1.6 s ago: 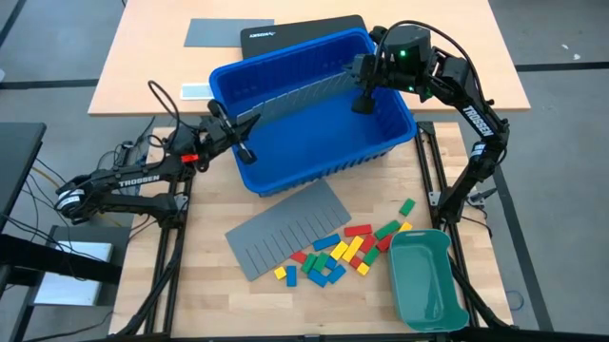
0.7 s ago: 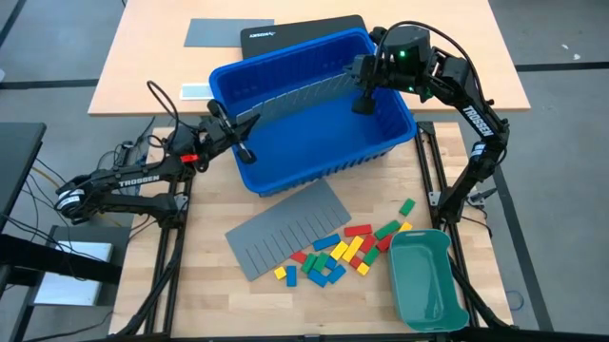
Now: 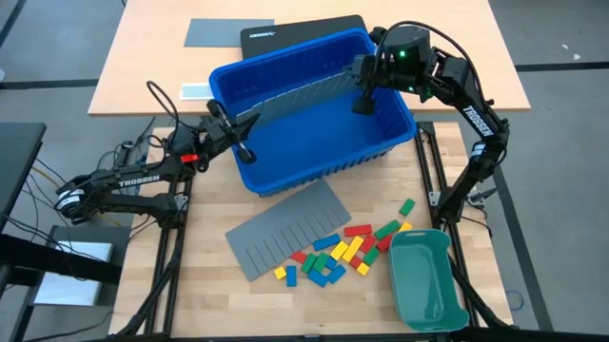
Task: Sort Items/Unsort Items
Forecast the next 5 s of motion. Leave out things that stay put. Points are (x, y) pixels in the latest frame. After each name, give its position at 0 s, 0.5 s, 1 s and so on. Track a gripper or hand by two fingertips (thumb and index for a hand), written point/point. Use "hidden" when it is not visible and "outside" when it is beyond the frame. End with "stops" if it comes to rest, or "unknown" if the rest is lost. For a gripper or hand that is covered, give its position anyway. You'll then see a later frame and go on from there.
hand on the right: outside outside outside outside outside outside (387, 338)/(389, 326) (386, 336)/(388, 323) (383, 331)/(386, 319) stops
robot's left gripper: (259, 113)/(259, 113) (259, 113)/(259, 113) (260, 114)/(260, 114) (261, 114)/(261, 115) (261, 115)/(261, 115) (261, 114)/(261, 114) (258, 110)/(263, 116) (251, 110)/(259, 119) (239, 115)/(246, 125) (228, 115)/(235, 125) (226, 115)/(233, 124)
robot's right gripper: (344, 68)/(344, 68) (344, 68)/(344, 68) (342, 75)/(342, 74) (328, 90)/(328, 83) (325, 88)/(325, 80) (324, 86)/(324, 86) (325, 83)/(325, 83) (326, 81)/(326, 81) (326, 79)/(326, 79) (325, 82)/(325, 82) (327, 90)/(327, 90)

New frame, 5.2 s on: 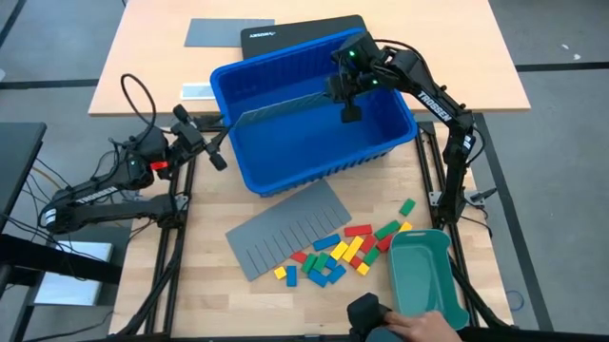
gray slotted divider sheet: (306, 103) (306, 103) (305, 104) (305, 104) (306, 100) (304, 89) (299, 76) (293, 66) (288, 74) (292, 86) (299, 97)
hand on the right: (383, 328)/(387, 316) (385, 321)/(385, 310) (384, 321)/(383, 310) (383, 321)/(382, 311) (383, 321)/(380, 310) (392, 320)/(390, 309) (415, 320)/(417, 308) (433, 320)/(439, 307) outside (436, 314)/(428, 302) outside
robot's left gripper: (226, 115)/(233, 125) (227, 116)/(234, 126) (236, 121)/(242, 131) (235, 113)/(243, 121) (249, 107)/(254, 114) (251, 97)/(251, 98) (250, 98)/(250, 98) (243, 94)/(243, 94) (236, 93)/(236, 93) (237, 98)/(237, 98) (233, 99)/(233, 99)
robot's right gripper: (328, 91)/(328, 91) (327, 91)/(327, 91) (327, 92)/(327, 92) (327, 92)/(327, 92) (327, 93)/(327, 93) (324, 80)/(324, 80) (324, 69)/(324, 69) (355, 46)/(357, 39) (358, 75)/(358, 70) (378, 62)/(380, 61) (379, 68)/(379, 67)

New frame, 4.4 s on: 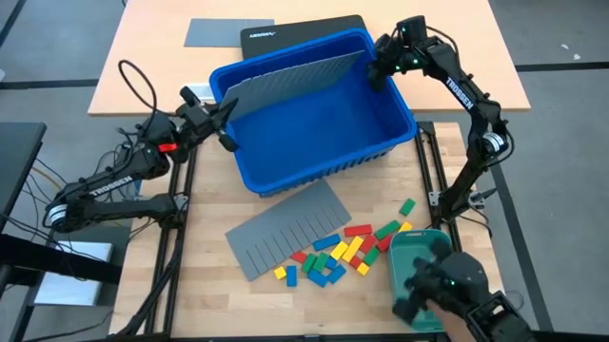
gray slotted divider sheet: (290, 84) (298, 95) (306, 106) (313, 126) (322, 160) (323, 160) (321, 162) (321, 164) (319, 163) (316, 155) (317, 133)
robot's left gripper: (237, 97)/(237, 98) (232, 96)/(232, 96) (247, 122)/(247, 123) (260, 154)/(260, 155) (274, 177)/(275, 182) (278, 179)/(278, 183) (278, 178)/(278, 178) (278, 176)/(278, 176) (275, 170)/(275, 171) (258, 142)/(259, 145) (206, 107)/(206, 107)
robot's right gripper: (365, 67)/(367, 65) (386, 67)/(386, 67) (360, 81)/(360, 80) (354, 93)/(354, 93) (353, 96)/(353, 96) (332, 129)/(332, 129) (317, 167)/(317, 166) (308, 174)/(307, 165) (305, 166)/(305, 166) (309, 152)/(309, 152) (315, 132)/(315, 132)

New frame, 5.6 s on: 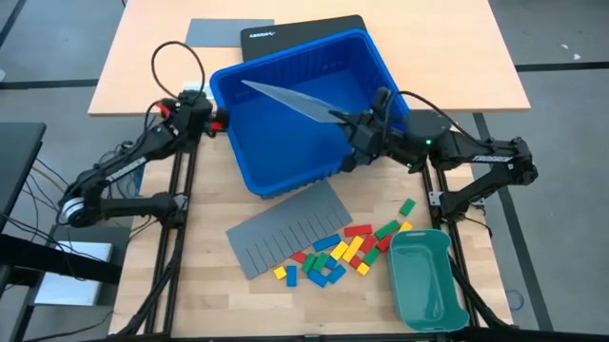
gray slotted divider sheet: (314, 108) (316, 102) (331, 77) (373, 45) (391, 48) (388, 64) (376, 80) (379, 74) (379, 76) (378, 79) (375, 85)
black mat with white logo: (305, 48) (308, 47) (317, 44) stops
hand on the left: outside (195, 333)/(148, 323) (199, 308)/(152, 294) (187, 320)/(138, 297) (188, 324)/(140, 302) (190, 324)/(146, 298) (189, 325)/(150, 292) outside outside outside outside
robot's left gripper: (203, 99)/(203, 99) (220, 85)/(220, 85) (230, 70)/(230, 70) (223, 61)/(223, 61) (223, 79)/(223, 79) (224, 76)/(224, 76) (229, 74)/(229, 74) (239, 108)/(239, 108) (249, 176)/(249, 176) (251, 171)/(251, 171) (257, 168)/(257, 168)
robot's right gripper: (329, 112)/(329, 112) (335, 104)/(335, 104) (341, 91)/(341, 91) (378, 53)/(378, 53) (405, 51)/(405, 51) (393, 69)/(393, 69) (375, 87)/(375, 87) (382, 79)/(382, 79) (381, 81)/(381, 81) (380, 86)/(380, 86) (381, 90)/(381, 90)

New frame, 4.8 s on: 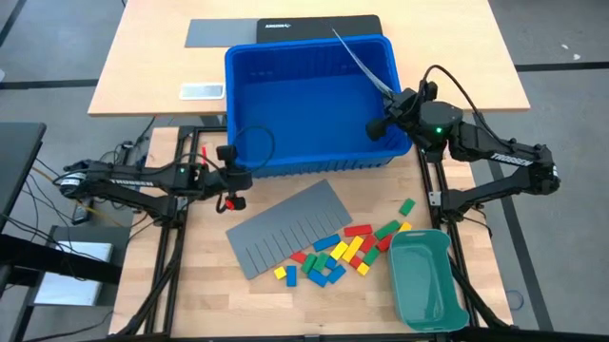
gray slotted divider sheet: (379, 83) (370, 87) (346, 110) (330, 122) (325, 103) (320, 84) (315, 91) (314, 66) (315, 74) (317, 88) (314, 90)
robot's left gripper: (250, 169)/(250, 169) (263, 163)/(264, 163) (252, 110)/(257, 122) (267, 111)/(274, 128) (287, 128)/(288, 134) (271, 103)/(271, 104) (258, 107)/(258, 107) stops
robot's right gripper: (380, 90)/(380, 90) (382, 89)/(382, 89) (343, 126)/(343, 126) (327, 142)/(327, 142) (322, 142)/(322, 141) (334, 116)/(338, 110) (350, 110)/(352, 103) (340, 114)/(345, 102) (328, 97)/(331, 81) (331, 92)/(332, 78) (335, 86)/(335, 85)

